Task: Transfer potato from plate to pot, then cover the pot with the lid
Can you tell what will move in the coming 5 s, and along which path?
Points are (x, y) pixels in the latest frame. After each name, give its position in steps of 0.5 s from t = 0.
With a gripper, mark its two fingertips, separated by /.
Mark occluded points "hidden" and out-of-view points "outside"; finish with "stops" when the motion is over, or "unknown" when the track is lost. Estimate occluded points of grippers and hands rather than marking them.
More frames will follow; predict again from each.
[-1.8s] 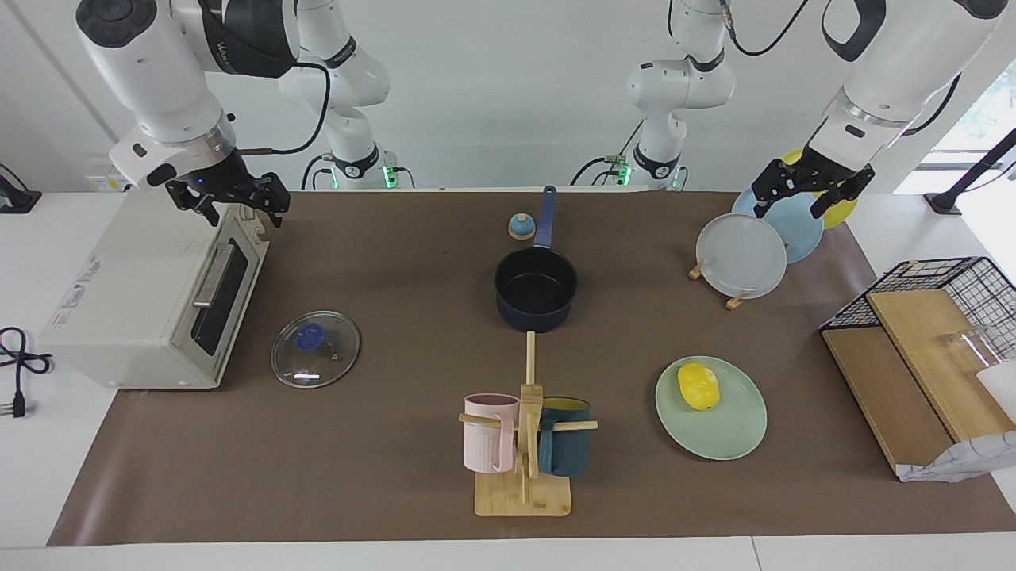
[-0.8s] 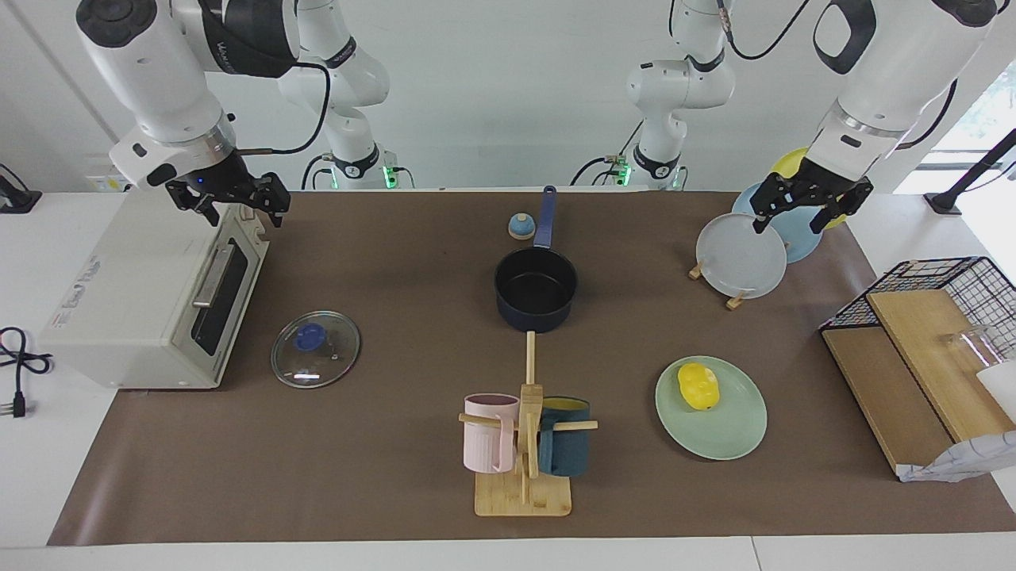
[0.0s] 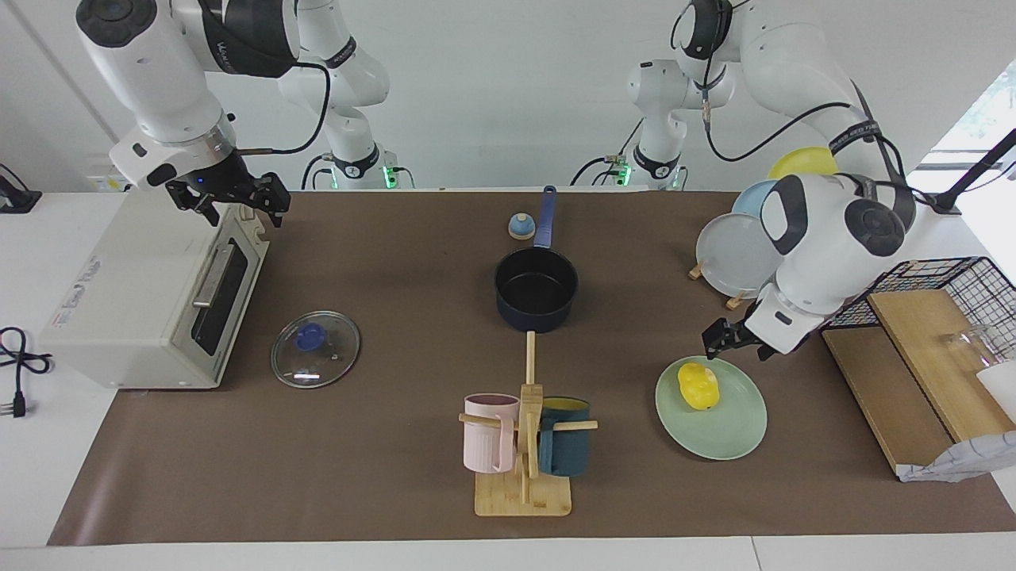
yellow potato: (698, 385) (698, 385) (698, 385) (701, 386) (706, 367) (646, 305) (572, 268) (549, 271) (540, 280) (533, 283) (530, 284)
robot's left gripper: (706, 369)/(753, 369) (695, 386)/(743, 387) (687, 389)/(733, 391) (686, 393)/(729, 394) (694, 388)/(725, 387) (646, 297)/(679, 293) (547, 275)/(577, 274) (530, 276)/(558, 276) (524, 287)/(552, 289) (516, 288)/(544, 290) (514, 291)/(541, 294)
robot's right gripper: (218, 222)/(276, 223) (214, 222)/(272, 224) (223, 226)/(281, 224) (227, 231)/(285, 227) (235, 257)/(292, 252) (271, 316)/(322, 308) (287, 341)/(333, 330) (288, 347)/(334, 335) (284, 347)/(327, 335) (293, 346)/(325, 337) (299, 341)/(330, 331)

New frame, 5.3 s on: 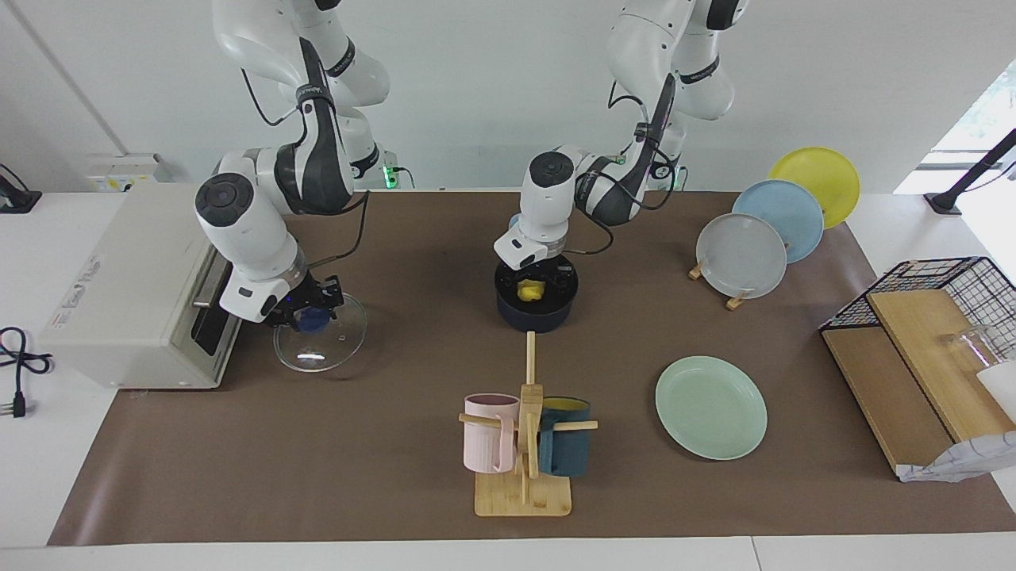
glass lid with blue knob: (319, 330) (300, 298) (317, 295) (385, 284) (497, 269) (536, 270) stops
robot's left gripper: (513, 291)/(553, 296) (544, 277)/(589, 279) (658, 253)/(709, 252) (759, 244)/(811, 244) (772, 218)/(826, 216) (754, 219)/(808, 218) stops
robot's right gripper: (299, 329)/(332, 318) (277, 292)/(313, 281) (285, 292)/(321, 281) (418, 267)/(452, 261) (508, 253)/(540, 248) (525, 264)/(555, 260) (526, 270)/(555, 267) stops

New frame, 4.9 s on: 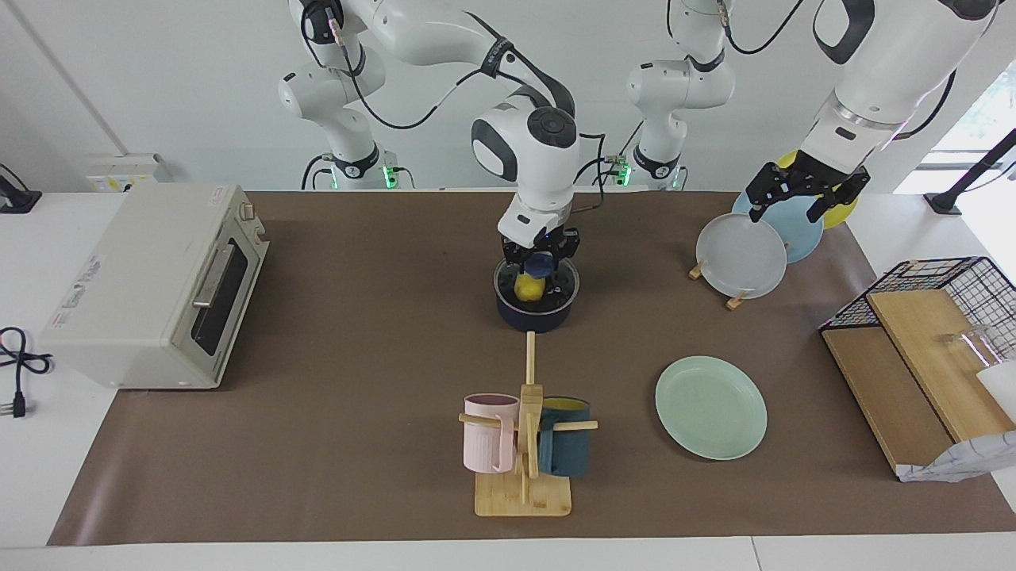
robot's right gripper: (522, 272)/(551, 269) (522, 271)/(552, 268) (523, 271)/(553, 268) (523, 271)/(552, 268) (515, 270)/(558, 266) (480, 262)/(529, 262) (327, 218)/(385, 220) (263, 209)/(321, 207) (261, 211)/(319, 212) (260, 208)/(317, 210) (249, 208)/(307, 212)

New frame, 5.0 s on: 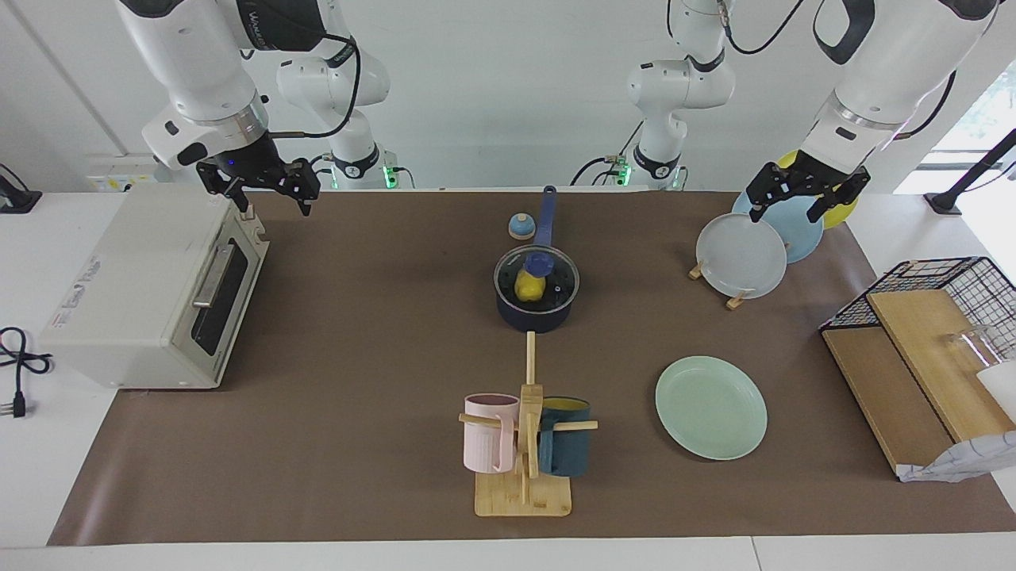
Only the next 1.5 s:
robot's right gripper: (248, 208)/(306, 212) (247, 208)/(305, 212) (234, 208)/(290, 213) (208, 209)/(263, 214)

